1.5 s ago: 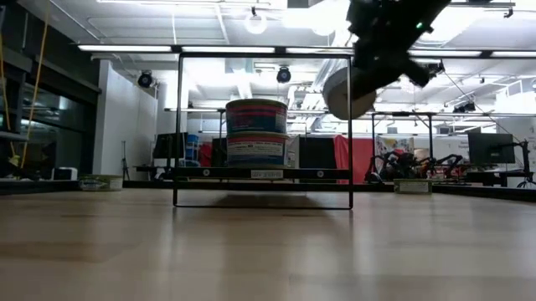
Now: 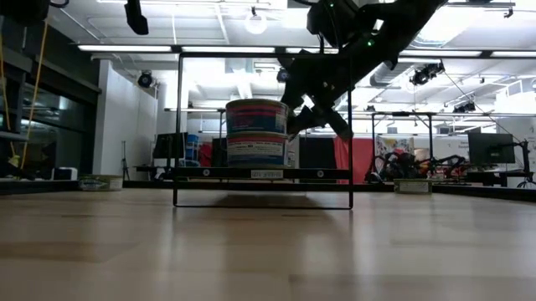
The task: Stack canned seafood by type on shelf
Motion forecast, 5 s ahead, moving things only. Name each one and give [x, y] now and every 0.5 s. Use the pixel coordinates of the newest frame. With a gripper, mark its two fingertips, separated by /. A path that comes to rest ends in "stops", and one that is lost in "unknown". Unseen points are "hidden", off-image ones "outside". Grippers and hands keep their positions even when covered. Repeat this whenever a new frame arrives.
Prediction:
bright green label tuna can: hidden hidden hidden hidden hidden hidden [72, 213] [246, 213] [421, 213] [421, 213] [385, 201]
robot's left gripper: outside outside outside [174, 14]/[174, 14] outside outside [182, 199]/[182, 199] [388, 85]/[388, 85] [362, 70]/[362, 70] [353, 161]/[353, 161] [334, 197]/[334, 197]
robot's right gripper: [277, 135]/[271, 125] [282, 143]/[267, 123] [324, 136]/[305, 121] [434, 133]/[433, 132] [523, 136]/[523, 136] [497, 131]/[497, 131] [530, 83]/[530, 83] [497, 67]/[497, 67] [534, 222]/[534, 222] [489, 207]/[489, 207] [447, 179]/[447, 179]

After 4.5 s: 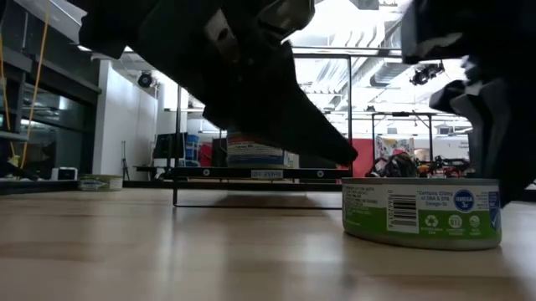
bright green label tuna can: [421, 213] [385, 201] [345, 165] [311, 165] [286, 166] [284, 166] [317, 151] hidden [400, 137] [363, 84] [317, 104]
robot's left gripper: [353, 161]/[353, 161] [334, 197]/[334, 197] [303, 227]/[303, 227] [234, 211]/[234, 211] [131, 176]/[131, 176] [135, 162]/[135, 161] [103, 128]/[103, 128] [113, 118]/[113, 118] [139, 115]/[139, 115] [166, 103]/[166, 103] [171, 106]/[171, 106]
robot's right gripper: [489, 207]/[489, 207] [447, 179]/[447, 179] [367, 83]/[367, 83] [384, 33]/[384, 33] [294, 29]/[316, 73] [268, 144]/[308, 166] [334, 142]/[344, 152] outside [403, 125]/[409, 139] [368, 75]/[369, 89] [320, 92]/[322, 106]

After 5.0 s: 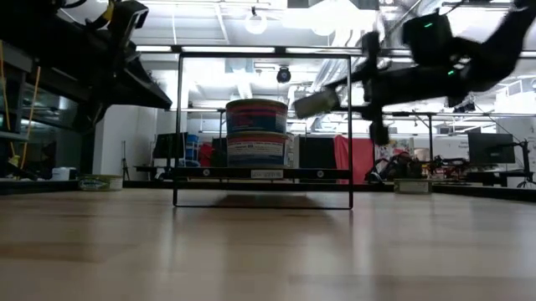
bright green label tuna can: [317, 104] [281, 111] [273, 118] [268, 120] stops
olive green albacore tuna can: [413, 186] [413, 186] [413, 186] [413, 186] [413, 186] [413, 186] [413, 186] [413, 186] [413, 186] [390, 186] [368, 189]
robot's left gripper: [171, 106]/[171, 106] [168, 108]/[168, 108] [164, 72]/[164, 72] [151, 43]/[151, 43] [150, 46]/[150, 46] [157, 17]/[157, 17] [176, 20]/[176, 20] [205, 11]/[205, 11] outside outside outside
robot's right gripper: [320, 92]/[322, 106] [281, 105]/[284, 117] [267, 104]/[275, 130] [261, 108]/[275, 132] [269, 109]/[287, 131] [311, 91]/[327, 110] [397, 142]/[399, 142] [417, 164]/[417, 164] [422, 180]/[422, 180] [407, 188]/[407, 188] [393, 193]/[393, 193]

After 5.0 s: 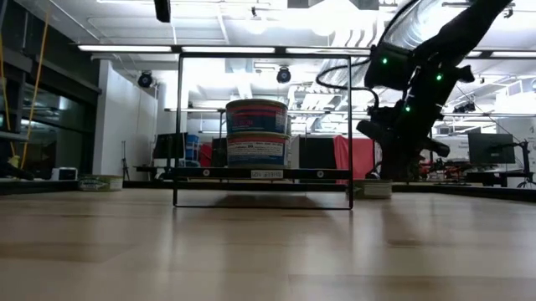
olive green albacore tuna can: [368, 189] [373, 192] [409, 196] [429, 197] stops
robot's right gripper: [393, 193]/[393, 193] [403, 197]/[403, 197] [452, 199]/[452, 199] [443, 142]/[443, 142] [494, 100]/[494, 100] outside [534, 97]/[534, 97] [523, 87]/[523, 87] [496, 87]/[496, 87] [468, 93]/[468, 93] [459, 97]/[459, 97]

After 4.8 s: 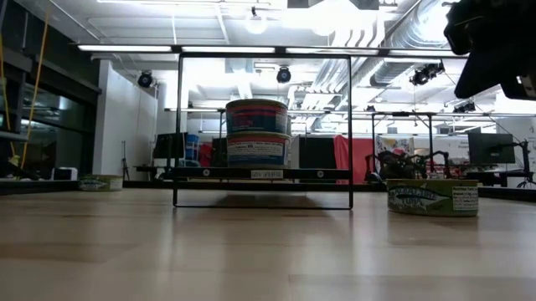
robot's left gripper: outside outside outside outside outside outside outside [213, 12]/[213, 12] [219, 87]/[219, 87] stops
robot's right gripper: [460, 96]/[460, 96] [459, 96]/[459, 97] [459, 97]/[459, 97] [460, 99]/[460, 99] [462, 101]/[462, 101] [462, 102]/[462, 102] [450, 92]/[451, 92] [340, 62]/[340, 62] [304, 133]/[304, 133] [291, 148]/[291, 148] [279, 153]/[279, 153]

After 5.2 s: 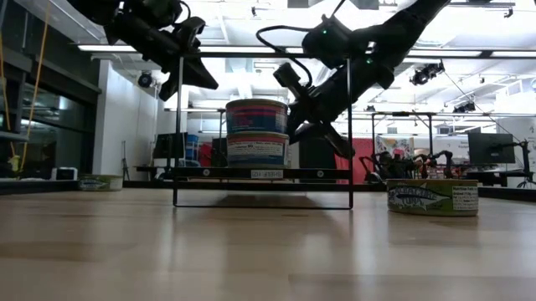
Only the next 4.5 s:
robot's left gripper: [216, 87]/[216, 87] [216, 88]/[216, 88] [208, 115]/[208, 115] [221, 147]/[221, 147] [230, 138]/[230, 138] [228, 152]/[228, 152] [238, 160]/[238, 160] [247, 161]/[247, 161] [246, 161]/[246, 161] [240, 161]/[240, 161]
robot's right gripper: [275, 150]/[275, 150] [271, 146]/[271, 146] [298, 145]/[298, 145] [302, 143]/[302, 143] [303, 144]/[303, 144] [304, 145]/[304, 145] [304, 145]/[304, 145] [304, 145]/[304, 145] [305, 144]/[305, 144] [303, 122]/[303, 122]

